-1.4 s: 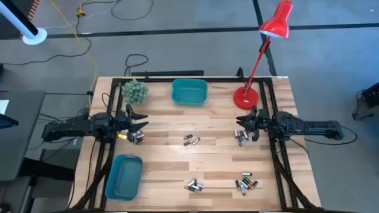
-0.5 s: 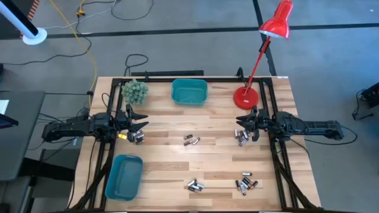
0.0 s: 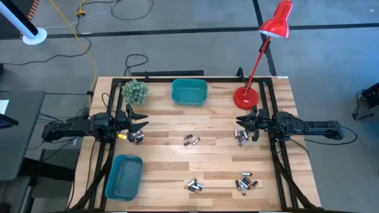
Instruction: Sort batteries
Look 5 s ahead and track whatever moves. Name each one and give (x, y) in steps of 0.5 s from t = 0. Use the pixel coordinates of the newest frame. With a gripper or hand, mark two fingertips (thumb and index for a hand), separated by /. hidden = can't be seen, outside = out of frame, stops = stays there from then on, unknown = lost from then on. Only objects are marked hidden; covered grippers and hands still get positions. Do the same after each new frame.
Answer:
hand on the right: outside outside outside outside outside outside outside (214, 206)/(220, 196) (211, 194)/(217, 185) (213, 192)/(219, 185) outside
robot's right gripper: (236, 123)/(236, 119) (236, 123)/(236, 119) (236, 123)/(236, 119) (237, 120)/(237, 116) (239, 116)/(239, 112) (229, 103)/(231, 99) (206, 85)/(208, 81) (194, 81)/(197, 73) (195, 83)/(197, 75) (199, 87)/(201, 80) (206, 90)/(206, 90)

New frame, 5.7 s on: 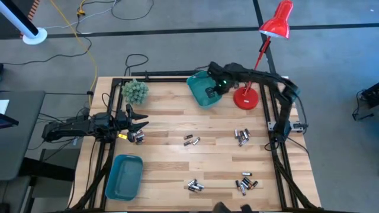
green plastic bin: (204, 89) (207, 93) (210, 96) (212, 99) stops
robot's left gripper: (149, 117)/(149, 123) (149, 117)/(149, 123) (149, 117)/(149, 123) (149, 117)/(149, 123) (149, 117)/(149, 123) (149, 117)/(149, 123) (149, 117)/(149, 123) (149, 118)/(149, 122) (149, 118)/(149, 122) (144, 115)/(145, 120) (144, 126)/(144, 132)
robot's right gripper: (218, 96)/(218, 96) (222, 106)/(222, 106) (222, 109)/(223, 109) (222, 110)/(223, 110) (222, 110)/(224, 110) (223, 104)/(225, 104) (230, 107)/(232, 106) (232, 119)/(234, 118) (234, 118)/(236, 118) (235, 121)/(237, 120) (236, 126)/(238, 124)

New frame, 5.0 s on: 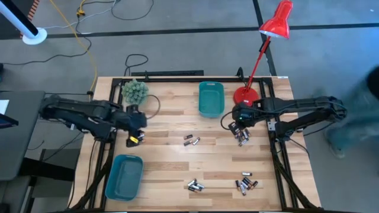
blue plastic bin: (124, 177) (124, 177) (124, 177) (125, 178) (125, 178) (129, 179) (144, 173) (160, 133) (171, 102) (175, 96) (174, 96)
hand on the left: outside outside outside outside outside outside outside outside (150, 205)/(147, 200) (157, 192)/(153, 185) (156, 193)/(152, 186)
robot's left gripper: (144, 126)/(144, 132) (140, 143)/(141, 149) (133, 152)/(132, 158) (135, 154)/(134, 160) (133, 154)/(133, 159) (133, 162)/(133, 162) (150, 153)/(150, 153) (167, 114)/(167, 114) (176, 90)/(176, 90) (177, 87)/(177, 87) (175, 86)/(175, 86)
robot's right gripper: (236, 126)/(238, 124) (236, 132)/(238, 130) (234, 132)/(235, 130) (234, 132)/(235, 130) (234, 132)/(235, 130) (234, 132)/(235, 130) (233, 132)/(234, 131) (232, 135)/(234, 134) (232, 134)/(234, 133) stops

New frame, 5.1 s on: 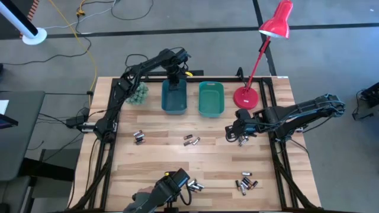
hand on the left: (156, 193)/(152, 186) (155, 193)/(152, 187) (151, 196)/(147, 190) (148, 197)/(144, 192) outside outside outside outside outside outside outside
robot's left gripper: (176, 86)/(176, 87) (176, 86)/(176, 88) (176, 82)/(177, 85) (174, 76)/(175, 79) (184, 94)/(185, 98) (172, 116)/(174, 120) (163, 126)/(165, 129) (163, 122)/(165, 126) stops
robot's right gripper: (231, 132)/(233, 131) (231, 132)/(233, 131) (231, 132)/(233, 131) (232, 130)/(234, 129) (241, 132)/(243, 131) (255, 136)/(257, 135) (251, 127)/(253, 126) (251, 126)/(253, 125) (249, 127)/(256, 125) (248, 129)/(253, 127) (247, 132)/(251, 130)

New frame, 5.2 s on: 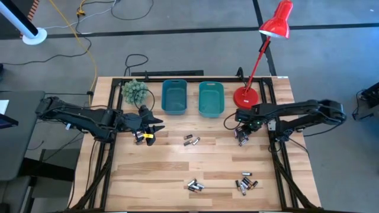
black battery: (247, 132) (247, 132) (247, 132) (248, 129) (240, 117) (231, 105) (221, 99) (209, 102) (205, 105) stops
robot's right gripper: (246, 132)/(250, 130) (245, 133)/(249, 132) (246, 132)/(247, 131) (245, 128)/(246, 127) (241, 122)/(242, 122) (230, 102)/(231, 101) (210, 93)/(211, 92) (205, 99)/(206, 98) (209, 102)/(210, 101) stops

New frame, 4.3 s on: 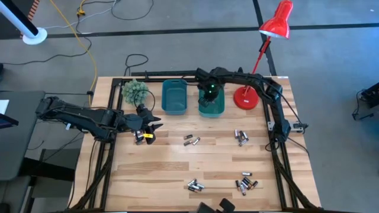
robot's left gripper: (161, 119)/(163, 124) (161, 119)/(163, 124) (161, 119)/(163, 124) (161, 120)/(163, 124) (161, 119)/(163, 124) (161, 119)/(163, 124) (161, 119)/(162, 123) (147, 120)/(150, 124) (138, 123)/(141, 126) (138, 128)/(140, 131) (137, 130)/(140, 133)
robot's right gripper: (209, 102)/(209, 101) (208, 102)/(210, 101) (208, 102)/(210, 101) (207, 103)/(211, 99) (207, 92)/(210, 89) (219, 97)/(223, 94) (231, 117)/(235, 115) (232, 123)/(236, 121) stops

